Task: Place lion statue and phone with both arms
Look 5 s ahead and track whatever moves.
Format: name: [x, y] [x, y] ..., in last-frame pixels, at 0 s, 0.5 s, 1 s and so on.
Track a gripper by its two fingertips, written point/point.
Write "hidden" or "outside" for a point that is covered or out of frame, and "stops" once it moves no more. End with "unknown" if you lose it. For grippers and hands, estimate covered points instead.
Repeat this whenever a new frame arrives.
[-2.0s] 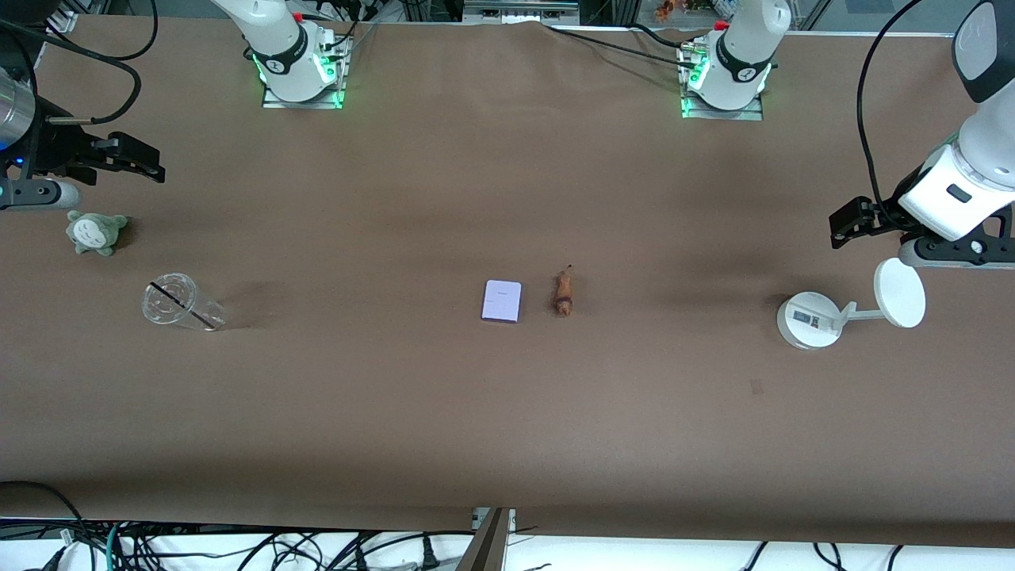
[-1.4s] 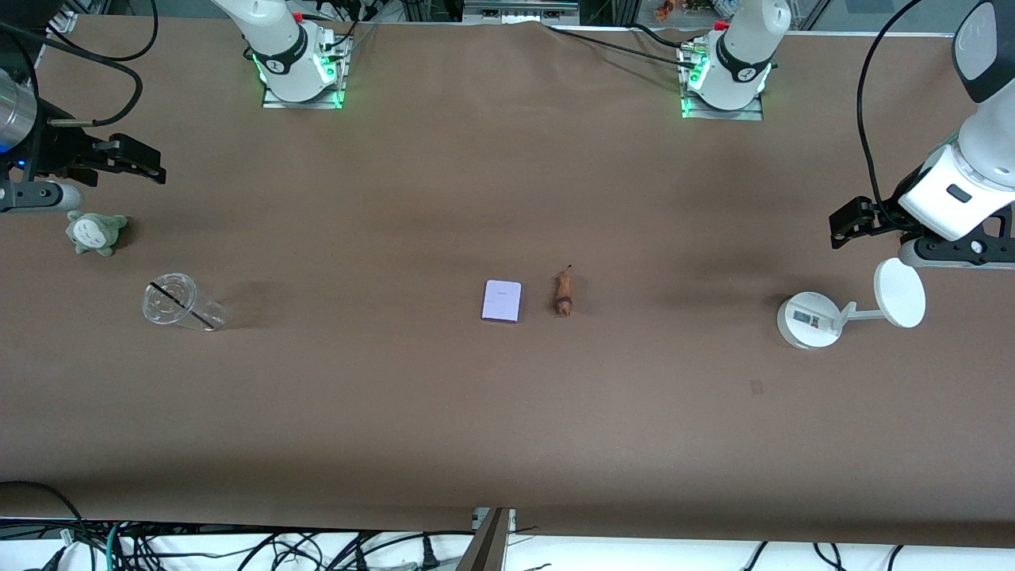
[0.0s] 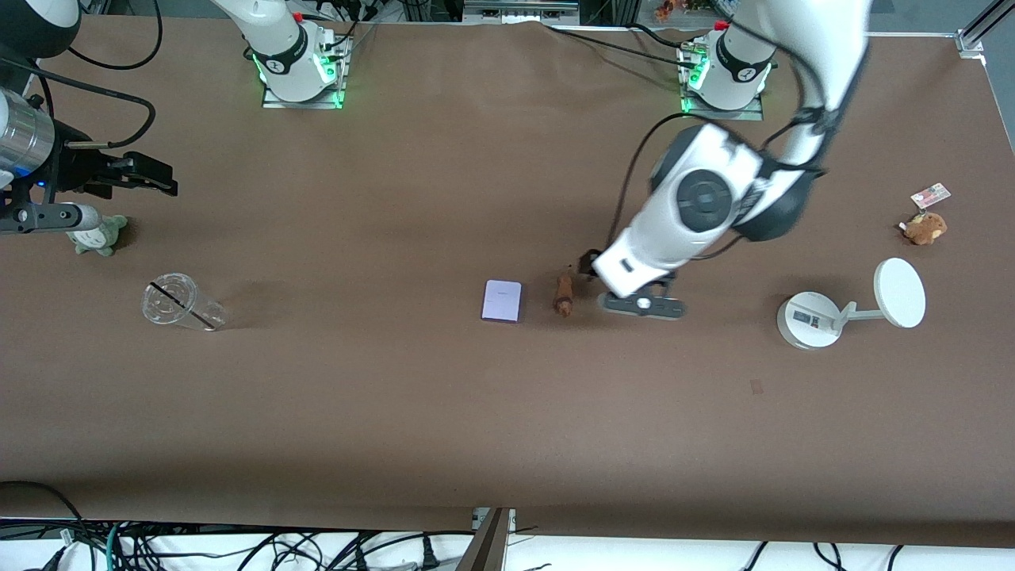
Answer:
brown lion statue: [563, 293] hidden hidden hidden hidden hidden [759, 308] [749, 310] stops
robot's left gripper: [589, 277]/[636, 283] [544, 287]/[585, 295] [547, 296]/[581, 303] [556, 302]/[572, 305] [641, 299]/[659, 301] [752, 315]/[771, 317] [744, 314]/[762, 316] [738, 321]/[755, 323] [731, 322]/[752, 324] [750, 312]/[797, 318] [791, 261]/[853, 268]
robot's right gripper: [113, 192]/[173, 190] [113, 194]/[173, 191] [112, 196]/[172, 193] [112, 196]/[172, 193] [120, 197]/[180, 194] [194, 206]/[254, 204] [301, 245]/[357, 248] [394, 279]/[444, 281] [455, 303]/[500, 306] [469, 309]/[511, 311] [481, 306]/[522, 307]

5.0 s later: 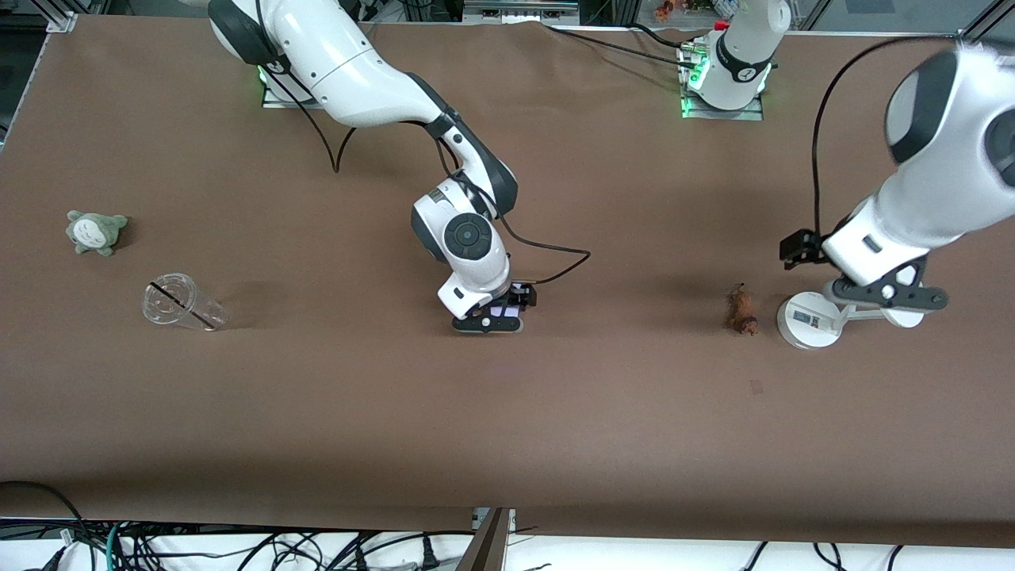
lavender folded phone: [501, 301] [501, 301] [501, 301] [494, 299] [395, 285] [320, 287] [264, 299] [256, 305] [260, 310] stops
robot's left gripper: [789, 263]/[850, 270] [862, 235]/[932, 238] [858, 233]/[927, 235] [852, 212]/[916, 211] [841, 201]/[904, 201] [833, 200]/[896, 199] [826, 203]/[888, 200] [819, 203]/[880, 201] stops
robot's right gripper: [481, 306]/[521, 307] [483, 305]/[523, 306] [486, 307]/[521, 307] [471, 309]/[507, 309] [371, 289]/[415, 288] [271, 285]/[318, 283] [230, 305]/[274, 299] [237, 316]/[277, 310] [240, 320]/[277, 314] stops

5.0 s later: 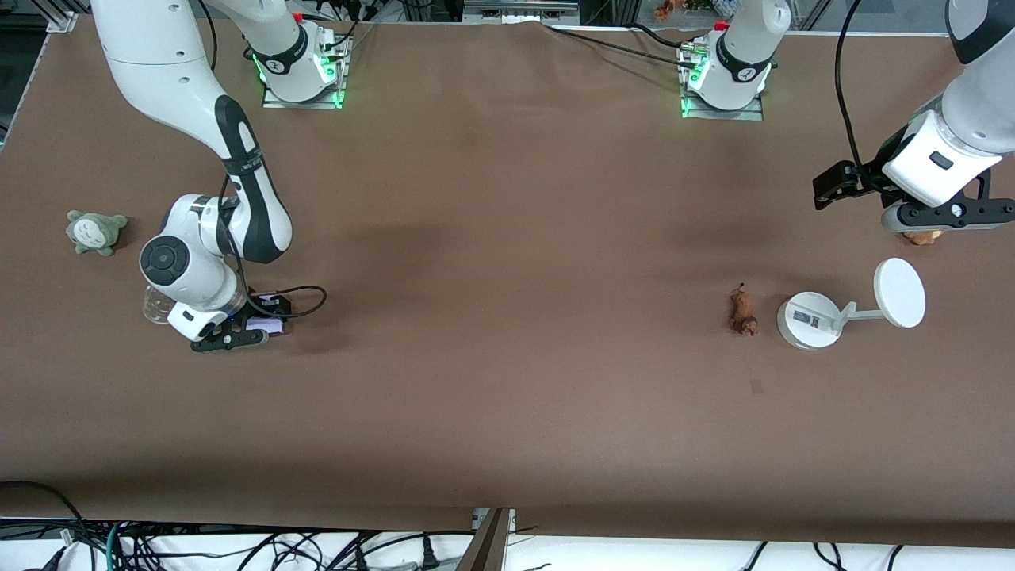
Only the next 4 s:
robot's right gripper: [245, 323]/[282, 318] [241, 325]/[283, 318] [229, 313]/[273, 304] [187, 270]/[237, 260] [122, 219]/[180, 210] [119, 215]/[179, 206] [117, 214]/[177, 206] [79, 201]/[142, 194] [81, 176]/[141, 169]

